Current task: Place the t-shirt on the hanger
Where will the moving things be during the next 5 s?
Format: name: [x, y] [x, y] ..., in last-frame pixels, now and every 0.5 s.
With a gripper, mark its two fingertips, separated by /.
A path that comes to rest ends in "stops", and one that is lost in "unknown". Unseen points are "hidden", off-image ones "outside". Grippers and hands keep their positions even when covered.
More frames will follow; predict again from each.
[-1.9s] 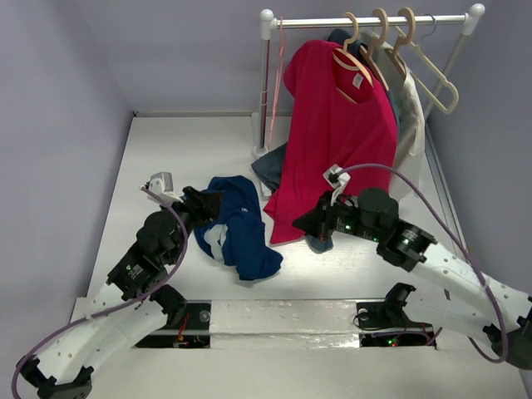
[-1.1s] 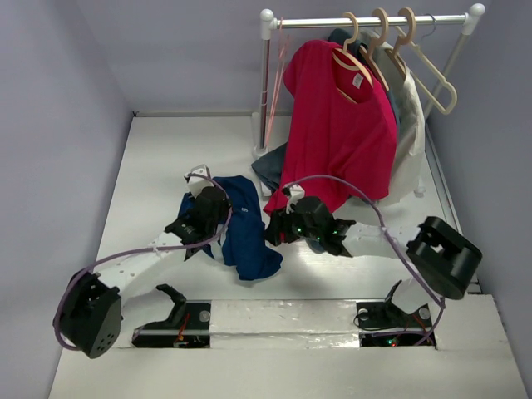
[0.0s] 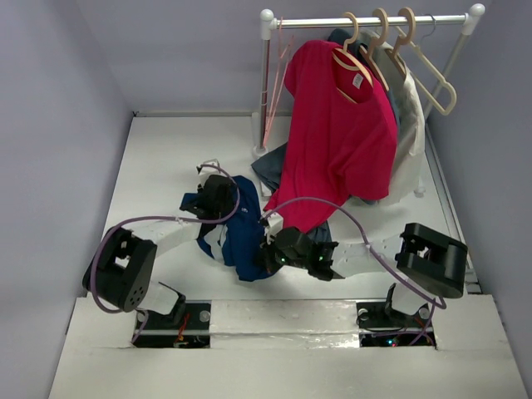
robot's left gripper: [220, 201]/[226, 200] [223, 197]/[223, 197] [219, 187]/[219, 187] [218, 199]/[228, 196] [221, 198]/[228, 196] [225, 194]/[226, 194] [228, 203]/[233, 202] [228, 193]/[228, 193] [232, 184]/[232, 184] [236, 193]/[236, 193] [228, 192]/[228, 192]
robot's right gripper: [254, 258]/[254, 258] [256, 259]/[256, 259] [253, 237]/[270, 229] [251, 235]/[251, 234] [253, 269]/[253, 269] [263, 277]/[263, 277] [264, 266]/[267, 265] [264, 251]/[269, 248] [247, 203]/[258, 196] [238, 206]/[245, 200] [249, 192]/[250, 191]

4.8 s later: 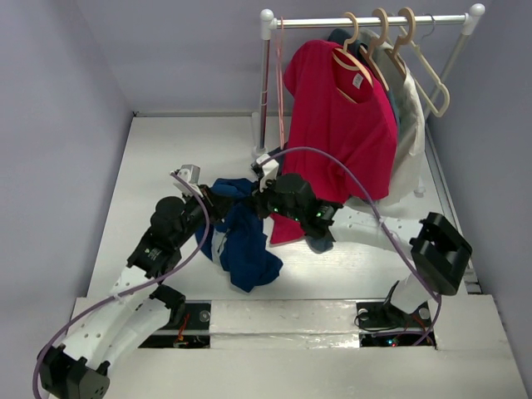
pink wire hanger: [281, 86] [281, 86] [281, 86] [282, 86] [282, 86] [282, 86] [282, 86] [283, 86] [283, 86] [285, 85] [295, 83]
robot's left gripper: [232, 197]/[232, 197] [230, 192]/[230, 192] [234, 195]/[234, 195] [224, 197]/[237, 199] [238, 198]/[254, 203] [238, 194]/[238, 194] [243, 195]/[243, 195] [248, 194]/[248, 194] [247, 195]/[247, 195] stops
robot's right gripper: [244, 198]/[244, 198] [244, 197]/[253, 190] [237, 204]/[240, 201] [257, 180]/[257, 180] [259, 182]/[259, 182] [268, 177]/[268, 177] [265, 184]/[282, 172] [302, 138]/[303, 138] [275, 85]/[296, 81] [280, 78]/[285, 77] [287, 72]/[287, 72]

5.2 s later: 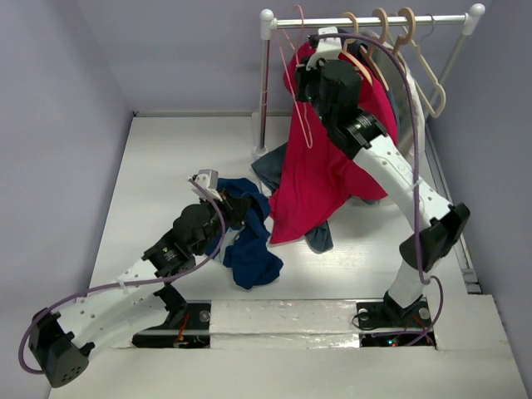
navy blue t-shirt: [243, 231] [244, 231] [242, 227] [243, 223] [243, 223] [245, 217] [248, 208] [243, 197] [249, 193] [251, 196] [254, 200]
pink wire hanger: [298, 81] [311, 135] [322, 209] [315, 218] [312, 215] [294, 204] [266, 191] [248, 178] [265, 171] stops
robot's left gripper: [248, 198]/[248, 198] [253, 191]/[253, 191] [247, 174]/[247, 174] [248, 168]/[248, 168] [244, 169]/[244, 169] [251, 173]/[251, 173] [258, 181]/[258, 181] [259, 167]/[274, 173] [226, 139]/[247, 137] [242, 135]/[251, 133] [263, 157]/[274, 157]
robot's right gripper: [299, 70]/[299, 70] [313, 128]/[313, 128] [330, 210]/[330, 210] [321, 219]/[321, 219] [320, 211]/[320, 211] [294, 221]/[294, 221] [272, 188]/[272, 188] [258, 178]/[258, 178] [276, 180]/[276, 180] [280, 180]/[280, 180] [275, 177]/[275, 177]

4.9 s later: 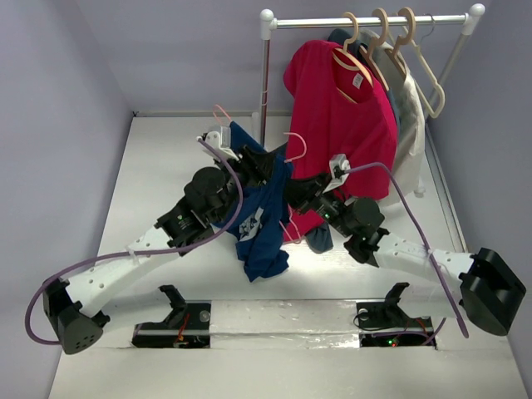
navy blue t-shirt: [254, 201] [255, 198] [254, 199] [254, 199] [254, 201] [253, 205] [252, 207] [249, 211] [248, 208] stops
pink wire hanger: [267, 173] [266, 165] [267, 167] [268, 170] [265, 171] [260, 170] [256, 161] [247, 158] [241, 154] [237, 151] [235, 147]
robot's left gripper: [266, 155]/[274, 154] [240, 145]/[260, 144] [230, 125]/[247, 121] [230, 116]/[246, 112] [235, 120]/[251, 117] [254, 142]/[267, 138] [262, 139]/[262, 139] [258, 148]/[258, 148] [247, 141]/[247, 141] [244, 141]/[244, 141] [242, 135]/[243, 135]
robot's right gripper: [275, 179]/[275, 179] [277, 170]/[277, 170] [280, 173]/[280, 173] [279, 176]/[279, 176] [279, 179]/[279, 179] [270, 174]/[270, 174] [264, 174]/[265, 174] [266, 182]/[280, 172] [286, 226]/[289, 223] [262, 225]/[271, 217] [264, 228]/[264, 228]

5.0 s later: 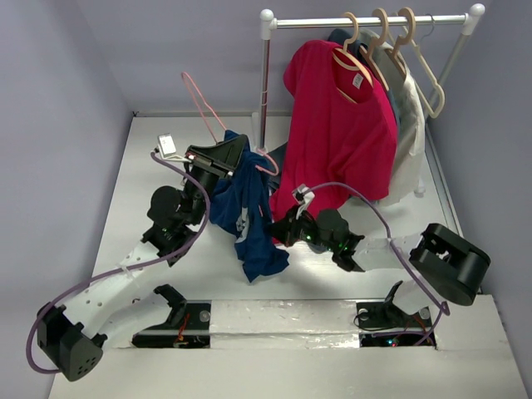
navy blue t-shirt: [248, 204] [249, 199] [248, 218] [247, 218] [248, 217] [248, 219] [248, 221] [248, 221] [251, 215] [253, 217] [257, 220]
pink wire hanger: [235, 147] [234, 133] [229, 166] [226, 169] [228, 169] [229, 171] [231, 175] [241, 179] [252, 179] [252, 180] [259, 184]
robot's left gripper: [242, 135]/[243, 135] [241, 121]/[241, 121] [235, 153]/[235, 153] [232, 155]/[232, 155] [234, 156]/[234, 156] [234, 160]/[234, 160] [235, 163]/[235, 163] [221, 156]/[229, 151] [226, 166]/[239, 163] [241, 163]/[241, 163] [226, 161]/[240, 163]
robot's right gripper: [264, 228]/[264, 228] [267, 236]/[267, 236] [266, 238]/[279, 226] [272, 237]/[277, 233] [264, 221]/[264, 221] [253, 217]/[261, 210] [250, 220]/[256, 214] [262, 225]/[263, 224] [269, 226]/[270, 226] [267, 229]/[269, 228] [278, 234]/[279, 233]

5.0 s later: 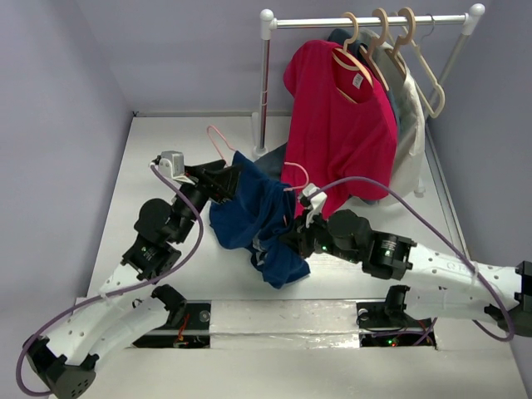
navy blue t-shirt: [257, 220] [267, 225] [267, 224] [259, 218] [268, 222] [274, 230] [270, 227] [268, 228] [266, 227] [257, 222] [254, 220]
pink wire hanger: [259, 184] [269, 187] [272, 186] [269, 197] [279, 188] [267, 192] [257, 188] [256, 191] [254, 194] [245, 193] [241, 195]
robot's left gripper: [226, 161]/[240, 163] [248, 167]/[254, 170] [236, 161]/[236, 161] [193, 126]/[193, 126] [181, 123]/[181, 123] [200, 161]/[212, 158] [244, 183]/[251, 180] [252, 176]/[255, 173] [254, 169]/[254, 169] [252, 174]/[252, 174] [248, 177]/[248, 177]
robot's right gripper: [278, 234]/[279, 233] [286, 243]/[287, 242] [290, 243]/[291, 242] [295, 253]/[296, 252] [314, 244]/[315, 242] [301, 228]/[302, 227] [286, 220]/[287, 219] [284, 224]/[285, 223] [281, 228]/[282, 227] [271, 233]/[284, 222] [272, 228]/[285, 215]

